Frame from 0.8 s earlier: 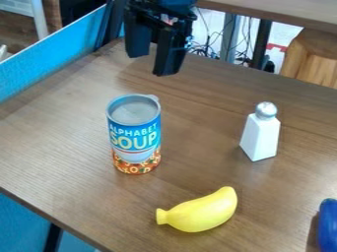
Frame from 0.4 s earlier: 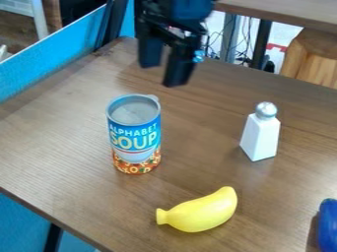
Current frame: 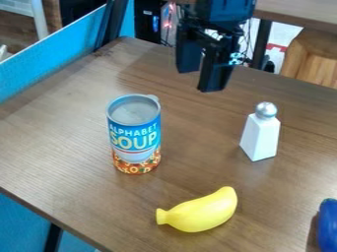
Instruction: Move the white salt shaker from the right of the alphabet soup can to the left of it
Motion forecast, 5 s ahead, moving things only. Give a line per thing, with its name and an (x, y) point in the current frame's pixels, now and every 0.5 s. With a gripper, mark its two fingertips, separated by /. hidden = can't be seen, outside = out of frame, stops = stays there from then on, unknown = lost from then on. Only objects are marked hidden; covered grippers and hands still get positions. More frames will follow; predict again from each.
white salt shaker: (261, 134) (261, 134) (261, 134) (263, 134) (270, 139) (266, 131) (246, 68) (143, 40) (75, 40) (60, 83) (56, 93)
black robot gripper: (189, 71)/(210, 90) (225, 94)/(241, 113) (247, 99)/(263, 123) (260, 102)/(279, 129) (258, 110)/(279, 137) (254, 110)/(273, 130) (229, 54)/(249, 64) (124, 28)/(146, 38) (56, 31)/(78, 39) (42, 76)/(61, 81) (38, 72)/(62, 78)

